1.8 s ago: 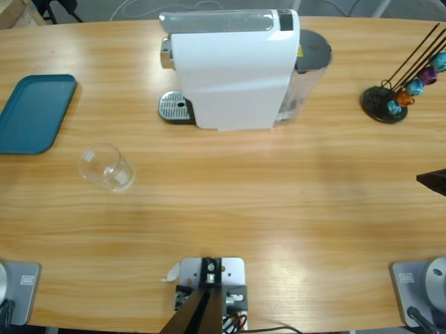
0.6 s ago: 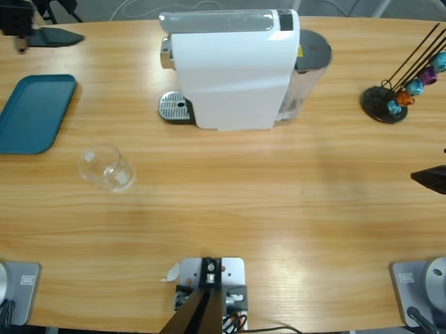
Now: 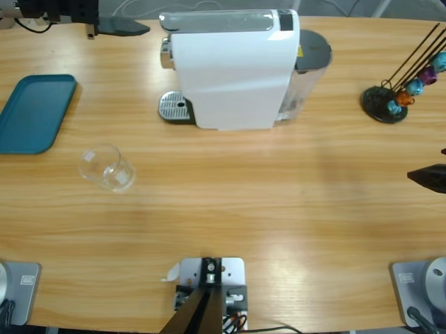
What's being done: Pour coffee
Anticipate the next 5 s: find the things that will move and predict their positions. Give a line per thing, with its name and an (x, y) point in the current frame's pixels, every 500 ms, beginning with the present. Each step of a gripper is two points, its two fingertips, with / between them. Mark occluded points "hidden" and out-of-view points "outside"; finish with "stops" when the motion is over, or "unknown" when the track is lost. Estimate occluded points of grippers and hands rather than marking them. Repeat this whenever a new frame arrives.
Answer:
silver coffee machine lid: (216, 22) (216, 22) (216, 21) (245, 14) (264, 10) stops
robot's left gripper: (122, 15)/outside (139, 17)/outside (143, 8)/(143, 8) outside outside outside/(4, 118) outside/(2, 126) outside/(3, 126) outside/(10, 127) stops
robot's right gripper: (421, 166)/outside (421, 171)/outside (421, 171)/outside (421, 171)/outside (428, 129)/outside (428, 80)/outside (440, 70)/outside (432, 69)/outside (438, 68)/outside (442, 67)/(442, 67) outside

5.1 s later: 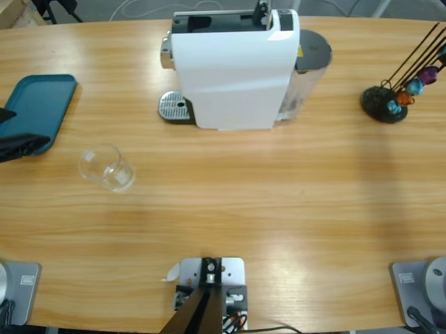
blue coffee capsule: (445, 52) (441, 28) (438, 8) hidden (167, 6) (185, 7) (191, 2) (191, 3) (192, 7) (195, 12) (195, 16)
robot's left gripper: outside/(12, 129) outside/(16, 136) outside outside outside outside stops
robot's right gripper: outside outside (408, 14)/(408, 14) outside (175, 6)/(175, 6) (189, 9)/(189, 9) outside outside (198, 9)/(198, 9) (196, 33)/outside (194, 29)/outside

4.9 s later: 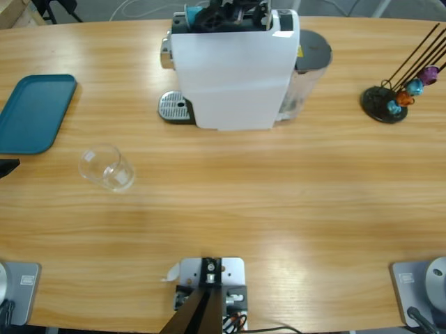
silver coffee machine lid: (264, 10) (264, 10) (264, 10) (264, 10) (263, 10) (261, 10) (255, 9) (229, 11) (214, 15) (215, 18) (216, 22)
robot's right gripper: (195, 32)/outside outside (233, 9)/(233, 9) outside outside outside outside outside (182, 20)/(182, 20) (138, 13)/(198, 21) outside

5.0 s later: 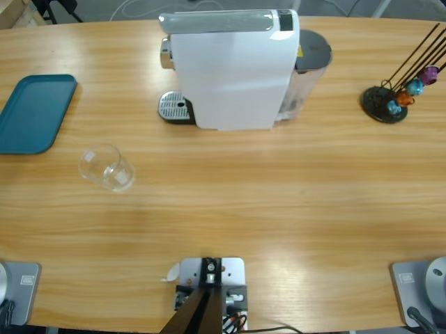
clear glass cup: (107, 168) (107, 168) (107, 168) (107, 168) (107, 168) (107, 168) (107, 168) (104, 167) (102, 167) (98, 165) (97, 162)
robot's left gripper: outside outside outside (4, 169)/(30, 184) (50, 174)/(80, 189) (67, 167)/(100, 188) (85, 159)/(121, 177) (87, 151)/(122, 166) (72, 153)/(109, 172) (83, 163)/(98, 171) (87, 163)/(87, 163)
robot's right gripper: outside (271, 44)/outside (333, 46)/(405, 1) (336, 31)/outside (317, 44)/outside (289, 51)/(359, 7) (288, 70)/(354, 27) (287, 77)/(352, 34) (287, 78)/(351, 35) (286, 70)/(352, 23) (284, 74)/(350, 29)

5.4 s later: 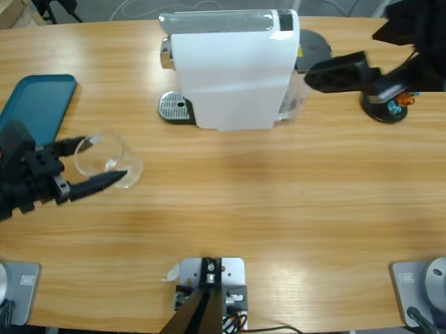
clear glass cup: (107, 160) (117, 115) (134, 94) (156, 90) (163, 81) (165, 89) (165, 92) stops
robot's left gripper: (91, 160)/(91, 160) (90, 86)/(90, 86) (125, 88)/(125, 88) (144, 80)/(144, 80) (152, 69)/(152, 69) (154, 80)/(154, 80) (147, 65)/(159, 101) (129, 68)/(142, 107) (68, 71)/(95, 105) (72, 84)/(97, 120) (72, 83)/(97, 119)
robot's right gripper: (300, 71)/(367, 29) (334, 74)/(399, 30) (351, 93)/(412, 43) (347, 97)/(407, 48) (354, 104)/(413, 54) (351, 106)/(410, 56) (348, 112)/(406, 62) (349, 111)/(405, 62) outside outside outside

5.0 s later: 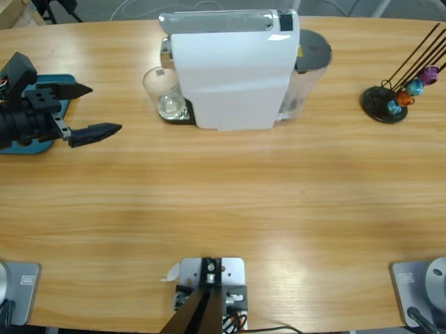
robot's left gripper: (72, 83)/(97, 119) (71, 83)/(97, 119) (70, 83)/(96, 118) (72, 85)/(98, 119) (73, 86)/(99, 120) (74, 87)/(100, 121) (74, 86)/(100, 120) (72, 84)/(97, 118) (71, 91)/(94, 132) (57, 77)/(81, 118) (46, 70)/(69, 113)
robot's right gripper: outside outside outside (278, 2)/(278, 2) (278, 6)/(279, 6) outside outside outside (339, 90)/(389, 56) (338, 138)/(379, 106) (357, 128)/(398, 99)

